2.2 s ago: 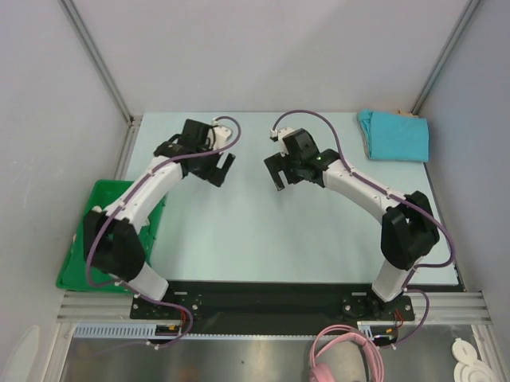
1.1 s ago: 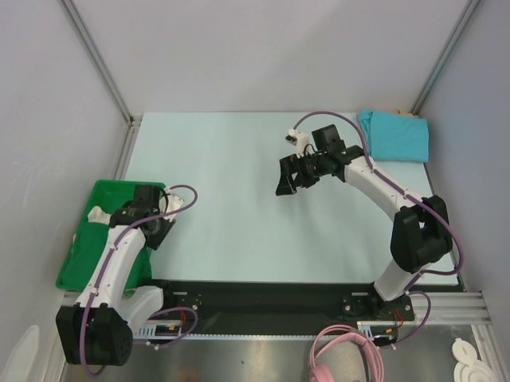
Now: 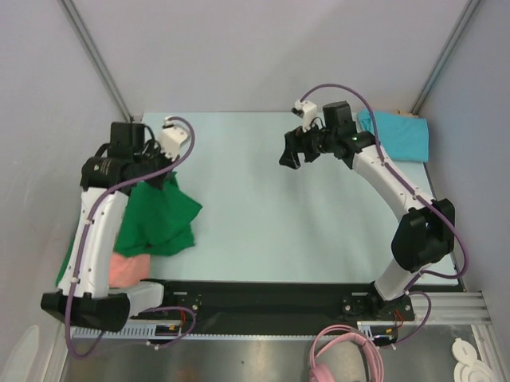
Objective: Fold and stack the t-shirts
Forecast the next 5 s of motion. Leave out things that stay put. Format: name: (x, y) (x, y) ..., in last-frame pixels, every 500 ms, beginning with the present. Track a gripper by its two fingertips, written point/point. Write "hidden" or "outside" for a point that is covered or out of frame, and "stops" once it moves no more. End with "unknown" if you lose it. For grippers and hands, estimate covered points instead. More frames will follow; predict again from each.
green t-shirt: (151, 219) (257, 179) (290, 189) (290, 189) (284, 191) (270, 195) (298, 175) (296, 179) (296, 179) (296, 180) (291, 173)
robot's left gripper: (170, 175)/(170, 175) (243, 124)/(247, 130) (226, 145)/(240, 157) (216, 143)/(231, 154) (213, 142)/(229, 153) (202, 132)/(218, 144) (209, 129)/(223, 143) (253, 159)/(265, 173) (262, 165)/(272, 175) (268, 174)/(268, 174) (232, 142)/(232, 142)
robot's right gripper: (281, 162)/(297, 150) (311, 131)/(329, 122) (289, 195)/(295, 179) (307, 226)/(310, 212) (308, 211)/(308, 211) (277, 154)/(277, 154) (337, 126)/(337, 126) (332, 145)/(332, 145) (332, 149)/(332, 149) (335, 150)/(335, 150) (345, 142)/(345, 142)

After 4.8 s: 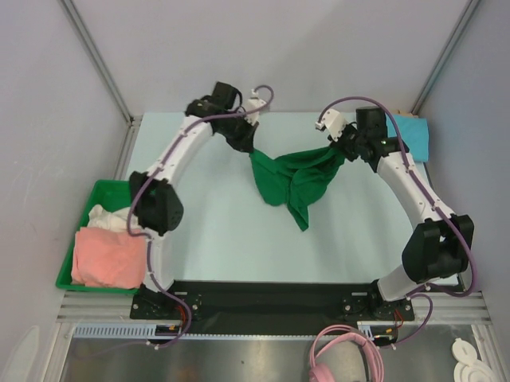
green t-shirt: (296, 178) (284, 165) (282, 213) (279, 207) (278, 206) stops
robot's left gripper: (253, 152)/(253, 152) (206, 159)/(206, 159) (185, 182)/(185, 182) (191, 151)/(204, 159) (190, 193)/(198, 196) (195, 192)/(201, 193) (192, 196)/(199, 198) (196, 200)/(197, 200) (194, 192)/(194, 192) (195, 168)/(195, 168) (205, 171)/(205, 171)
robot's right gripper: (340, 147)/(340, 147) (358, 132)/(358, 132) (366, 157)/(366, 157) (349, 157)/(349, 157) (348, 158)/(348, 158) (348, 159)/(348, 159) (348, 159)/(348, 159) (348, 159)/(348, 159) (351, 158)/(351, 158) (358, 160)/(368, 154) (357, 210)/(361, 205)

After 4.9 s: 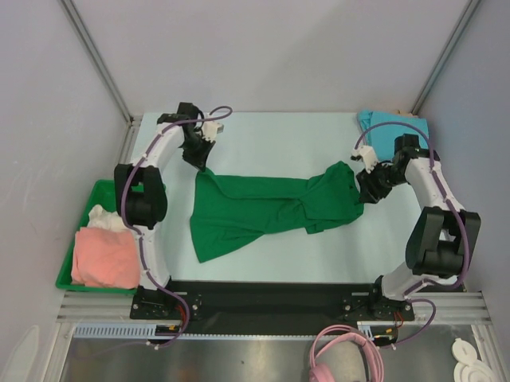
green t-shirt: (274, 206) (274, 206) (274, 206) (274, 206) (274, 206) (273, 206) (282, 200) (293, 191) (289, 207) (283, 217) (280, 215)
robot's left gripper: (204, 171)/(204, 171) (207, 175)/(207, 175) (207, 177)/(207, 177) (206, 177)/(206, 177) (206, 177)/(206, 177) (205, 173)/(205, 173) (185, 110)/(185, 110) (127, 114)/(127, 114) (112, 114)/(112, 114) (187, 153)/(187, 153) (190, 150)/(190, 150)
robot's right gripper: (360, 201)/(365, 194) (352, 220)/(356, 216) (352, 215)/(357, 211) (351, 217)/(355, 213) (352, 217)/(353, 216) (356, 197)/(356, 197) (382, 100)/(382, 100) (433, 119)/(433, 119) (454, 102)/(454, 102) (370, 120)/(370, 120) (341, 126)/(341, 126)

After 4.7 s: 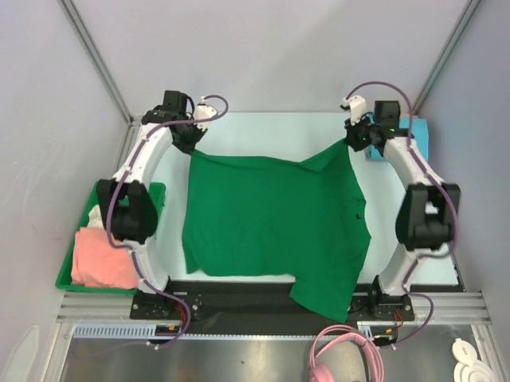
green t-shirt: (280, 221) (280, 209) (279, 197) (279, 196) (279, 199) (280, 207) stops
robot's left gripper: (192, 150)/(192, 150) (189, 146)/(189, 146) (187, 139)/(187, 139) (189, 133)/(189, 133) (189, 147)/(189, 147) (188, 168)/(188, 168) (187, 179)/(187, 179) (186, 186)/(186, 186) (186, 189)/(186, 189) (186, 195)/(186, 195) (183, 186)/(190, 190)
robot's right gripper: (347, 141)/(347, 141) (340, 113)/(340, 113) (333, 116)/(333, 116) (342, 121)/(342, 121) (341, 133)/(341, 133) (348, 154)/(348, 154) (345, 160)/(345, 160) (339, 176)/(339, 176) (346, 178)/(346, 178) (347, 181)/(347, 181) (345, 182)/(345, 182)

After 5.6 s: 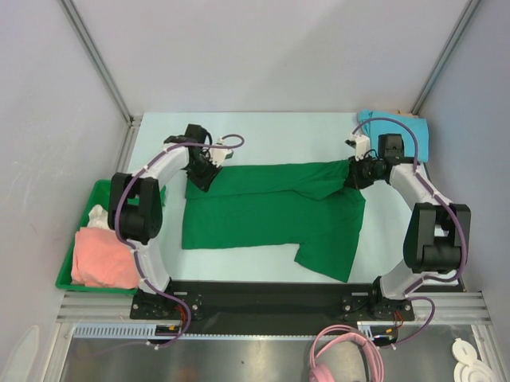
robot's left gripper: (203, 187)/(207, 191) (203, 192)/(206, 195) (203, 192)/(207, 196) (203, 194)/(206, 198) (201, 197)/(205, 201) (201, 197)/(205, 200) (202, 195)/(205, 198) (202, 194)/(205, 197) (202, 194)/(206, 197) (203, 192)/(206, 195) (205, 190)/(208, 193)
robot's right gripper: (346, 184)/(346, 184) (345, 167)/(347, 166) (328, 185)/(332, 181) (317, 198)/(321, 195) (313, 192)/(317, 190) (315, 192)/(315, 192) (310, 202)/(313, 200) (309, 196)/(315, 192) (308, 193)/(313, 189) (312, 190)/(312, 190) (308, 202)/(308, 202)

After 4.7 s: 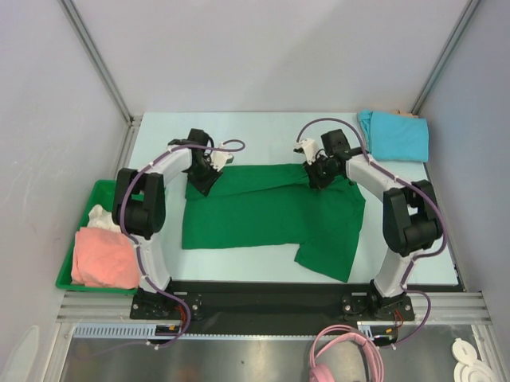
robot's right gripper: (311, 187)/(311, 187) (308, 207)/(308, 207) (309, 197)/(314, 192) (351, 192)/(356, 192) (344, 197)/(348, 198) (338, 193)/(343, 193) (335, 203)/(339, 203) (339, 199)/(340, 199) (337, 198)/(341, 197) (339, 205)/(343, 204) (339, 206)/(341, 206)

